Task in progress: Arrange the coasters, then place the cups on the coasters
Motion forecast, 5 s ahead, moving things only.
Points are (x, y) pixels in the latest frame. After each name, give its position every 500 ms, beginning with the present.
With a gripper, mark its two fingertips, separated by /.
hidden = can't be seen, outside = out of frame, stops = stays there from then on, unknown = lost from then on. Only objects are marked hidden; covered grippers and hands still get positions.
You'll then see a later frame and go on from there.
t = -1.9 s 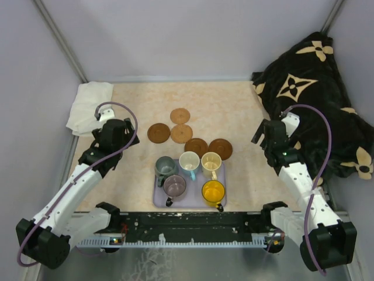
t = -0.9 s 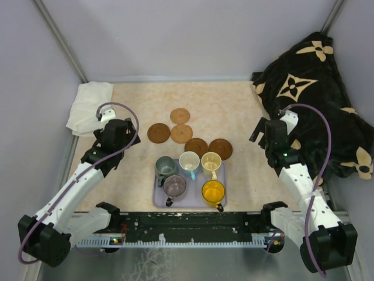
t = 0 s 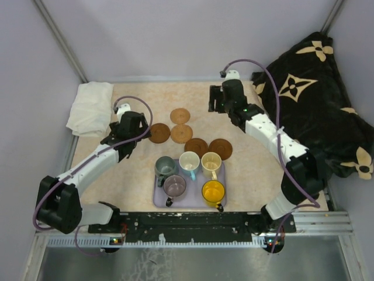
light woven coaster: (180, 116) (180, 116) (180, 116) (180, 116) (182, 116) (220, 116) (233, 119) (239, 121) (240, 122) hidden (240, 122)
robot's left gripper: (127, 136)/(146, 129) (131, 140)/(149, 135) stops
robot's right gripper: (210, 103)/(223, 102) (194, 115)/(200, 114) (178, 114)/(184, 112) (178, 120)/(184, 117) (183, 120)/(190, 117) (216, 119)/(223, 119) (232, 124)/(239, 124) (238, 125)/(245, 125) (232, 115)/(241, 115) (190, 118)/(198, 115) (181, 132)/(188, 129)

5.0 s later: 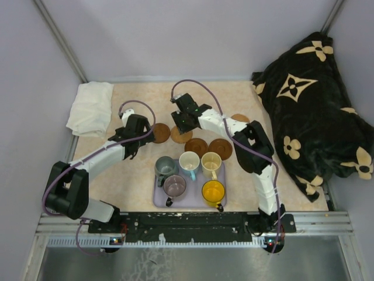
light woven coaster: (181, 133) (181, 133) (193, 128) (214, 122) (216, 121) (216, 122) (216, 122) (216, 122) hidden hidden (216, 122)
dark wooden coaster: (159, 133) (159, 133) (159, 133) (159, 133) (159, 133) (159, 133) (159, 133) (159, 133) (161, 133) (154, 131) (145, 130)
dark wooden coaster: (196, 148) (196, 148) (196, 148) (196, 148) (196, 148) (196, 148) (196, 148) (196, 148) (196, 148) (194, 147) (186, 135)
robot's left gripper: (132, 142)/(150, 135) (132, 142)/(150, 135) (132, 142)/(149, 135) (132, 143)/(150, 136) (133, 144)/(150, 137) (135, 139)/(151, 134) (140, 134)/(151, 131) (145, 136)/(154, 134) (150, 134)/(152, 134) (142, 133)/(144, 132) (132, 132)/(134, 131)
robot's right gripper: (180, 132)/(186, 129) (176, 137)/(182, 134) (188, 130)/(195, 128) (211, 122)/(218, 121) (211, 122)/(217, 121) (210, 123)/(218, 122) (207, 116)/(216, 114) (204, 135)/(205, 134) (200, 147)/(201, 147) (192, 145)/(193, 144) (185, 132)/(186, 132)

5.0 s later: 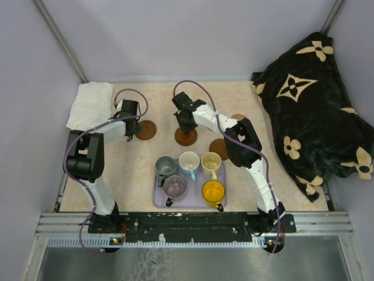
dark wooden coaster: (186, 136) (190, 128) (191, 124) stops
dark wooden coaster: (220, 149) (220, 149) (220, 149) (220, 149) (220, 149) (220, 149) (221, 150) (221, 150) (211, 146) (192, 141) (176, 136)
robot's left gripper: (133, 132)/(135, 131) (131, 131)/(133, 130) (131, 131)/(134, 130) (133, 127)/(136, 126) (135, 125)/(139, 123) (130, 126)/(142, 120) (126, 124)/(140, 117) stops
robot's right gripper: (185, 134)/(186, 133) (192, 125)/(193, 125) (191, 121)/(192, 121) (190, 120)/(192, 120) (197, 120)/(202, 118) (217, 134)/(222, 133) (222, 146)/(224, 146) (222, 151)/(222, 150) (210, 146)/(210, 146) (187, 140)/(187, 140) (171, 136)/(172, 136)

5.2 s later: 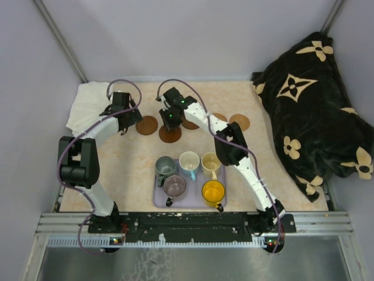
dark wooden coaster: (170, 133) (169, 128) stops
robot's left gripper: (125, 126)/(139, 119) (125, 126)/(139, 119) (130, 123)/(144, 118) (155, 112)/(170, 113) (170, 95)/(183, 96) (175, 95)/(188, 97) (181, 102)/(192, 105) (178, 105)/(189, 108) (180, 107)/(192, 110) stops
robot's right gripper: (165, 133)/(167, 132) (162, 129)/(168, 125) (165, 113)/(172, 109) (201, 105)/(211, 102) (235, 104)/(244, 104) (234, 108)/(243, 108) (230, 108)/(239, 109) stops

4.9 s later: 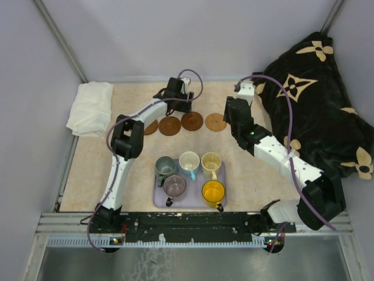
robot's left gripper: (180, 108)/(191, 111) (177, 100)/(191, 103) (158, 90)/(174, 91) (146, 122)/(159, 122) (147, 126)/(147, 126) (148, 125)/(148, 125) (145, 126)/(145, 126) (142, 122)/(142, 122) (142, 120)/(142, 120) (143, 114)/(143, 114) (163, 114)/(163, 114)
robot's right gripper: (230, 108)/(238, 109) (229, 109)/(238, 109) (231, 108)/(240, 110) (229, 114)/(238, 115) (229, 116)/(238, 117) (229, 116)/(238, 117) (229, 117)/(238, 118) (229, 117)/(237, 118) (229, 118)/(237, 119) stops

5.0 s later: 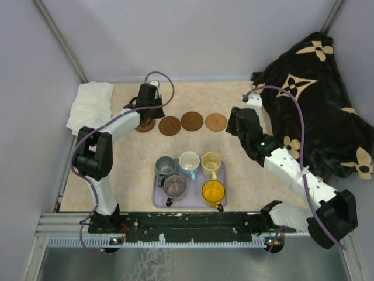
robot's left gripper: (162, 113)/(162, 113) (168, 120)/(168, 120) (171, 124)/(171, 124) (171, 124)/(171, 124) (171, 121)/(171, 121) (169, 119)/(169, 119) (167, 118)/(167, 118) (168, 118)/(169, 118) (164, 108)/(167, 108) (147, 108)/(155, 108) (134, 107)/(149, 106)
robot's right gripper: (230, 120)/(238, 121) (230, 120)/(238, 121) (230, 120)/(238, 121) (229, 121)/(237, 122) (229, 121)/(237, 123) (228, 122)/(237, 123) (228, 122)/(237, 123) (227, 121)/(236, 122) (227, 114)/(248, 117) (235, 100)/(254, 105) (233, 97)/(253, 100)

